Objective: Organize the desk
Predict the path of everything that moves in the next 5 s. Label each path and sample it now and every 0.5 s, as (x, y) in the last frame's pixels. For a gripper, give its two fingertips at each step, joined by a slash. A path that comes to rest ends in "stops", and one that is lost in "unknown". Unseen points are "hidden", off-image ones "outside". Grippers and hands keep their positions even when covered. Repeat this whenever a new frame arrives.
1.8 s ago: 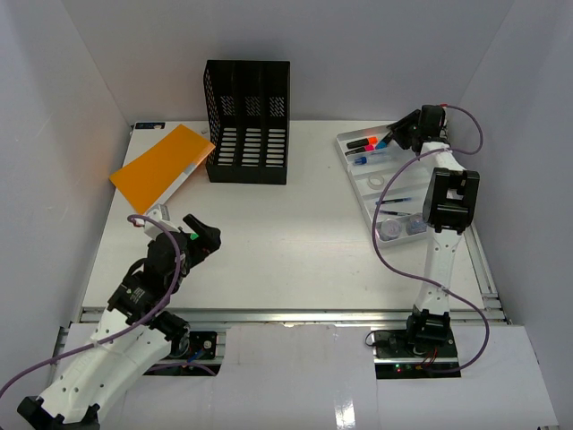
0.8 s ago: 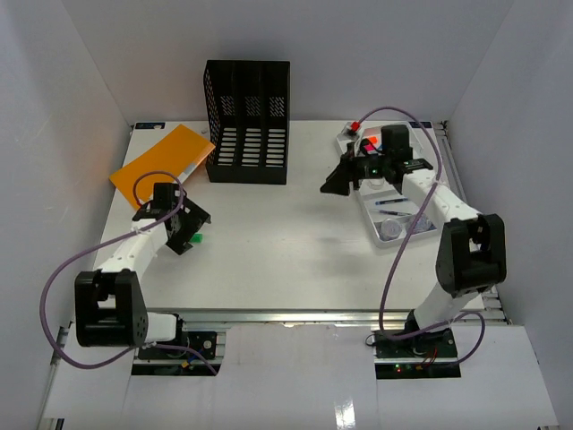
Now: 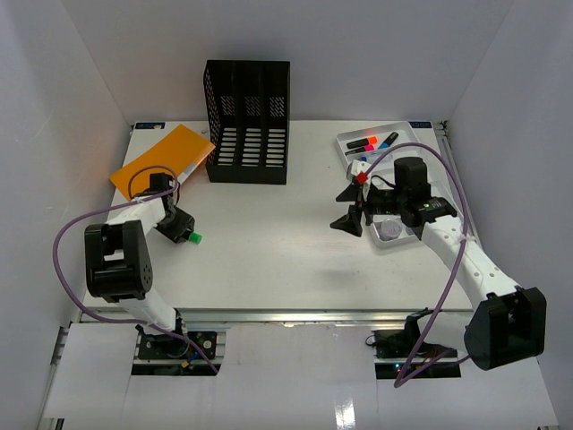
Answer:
green-capped highlighter: (185, 234) (211, 225) (248, 231) (286, 252) (291, 259) (294, 257) (315, 221) (347, 161) (369, 125) (365, 142) (366, 143)
robot's left gripper: (183, 239)/(190, 230) (193, 236)/(198, 230) (262, 238)/(265, 236) (286, 253)/(288, 252) (289, 262)/(291, 261) (287, 261)/(292, 260) (252, 219)/(265, 222) (223, 226)/(243, 228) (218, 221)/(240, 224) (216, 221)/(239, 223) (202, 214)/(226, 207)
robot's right gripper: (329, 224)/(335, 200) (330, 234)/(331, 205) (322, 275)/(309, 243) (307, 266)/(293, 244) (294, 261)/(289, 255) (293, 259)/(290, 256) (319, 230)/(318, 226) (353, 136)/(357, 134) (367, 128)/(369, 130) (365, 131)/(374, 140) (362, 131)/(375, 138)

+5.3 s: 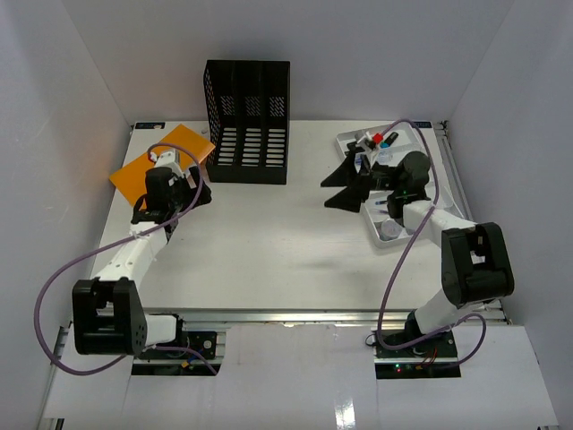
orange folder: (162, 169) (162, 169) (162, 168) (160, 154) (163, 120) (189, 88) (207, 81) (211, 76) (213, 79) (211, 90) (211, 90)
robot's left gripper: (182, 196)/(208, 190) (176, 172)/(201, 181) (182, 164)/(199, 175) (174, 159)/(176, 160) (154, 102)/(157, 103) (180, 83)/(183, 83) (193, 87)/(195, 87) (198, 77)/(200, 78) (202, 82)/(204, 83) (202, 100)/(204, 100) (196, 97)/(198, 98)
robot's right gripper: (325, 201)/(322, 183) (315, 202)/(319, 172) (318, 211)/(325, 184) (321, 210)/(328, 183) (328, 208)/(337, 180) (332, 208)/(341, 180) (334, 207)/(344, 179) (335, 206)/(345, 180) (338, 205)/(349, 179) stops

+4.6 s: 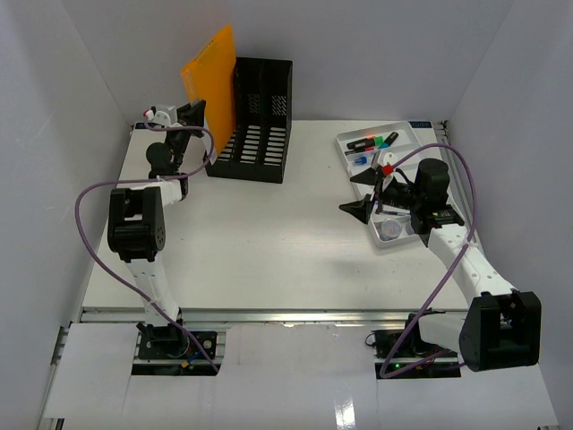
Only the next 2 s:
robot's left gripper: (201, 100)/(203, 100) (196, 97)/(198, 98) (200, 104)/(202, 105) (195, 125)/(211, 128) (157, 107)/(187, 116)
robot's right gripper: (339, 205)/(349, 179) (340, 205)/(350, 180) (341, 205)/(351, 180) (341, 205)/(351, 181) (354, 198)/(368, 176)

